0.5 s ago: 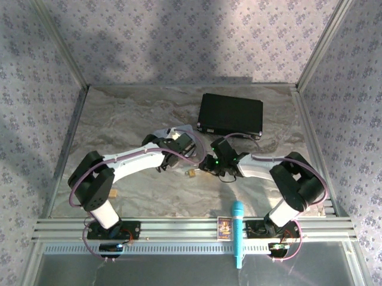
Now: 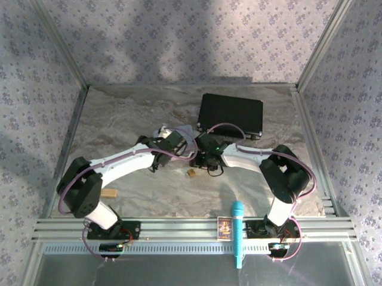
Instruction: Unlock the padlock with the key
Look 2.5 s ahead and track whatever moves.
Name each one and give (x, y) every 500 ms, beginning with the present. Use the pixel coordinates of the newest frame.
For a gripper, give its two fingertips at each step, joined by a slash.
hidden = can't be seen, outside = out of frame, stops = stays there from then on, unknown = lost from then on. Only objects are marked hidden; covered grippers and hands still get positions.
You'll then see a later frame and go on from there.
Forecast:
brass padlock: (192, 172) (190, 173) hidden hidden (202, 171) (202, 171)
small silver key: (187, 175) hidden hidden hidden (201, 180) (201, 180)
robot's left gripper: (142, 143)/(160, 152) (130, 150)/(152, 156) (129, 152)/(152, 155) (103, 144)/(126, 139) (97, 149)/(118, 145) (105, 139)/(125, 136)
robot's right gripper: (194, 163)/(204, 165) (189, 170)/(201, 170) (199, 176)/(211, 175) (220, 145)/(241, 144) (256, 133)/(277, 135) (257, 137)/(277, 139)

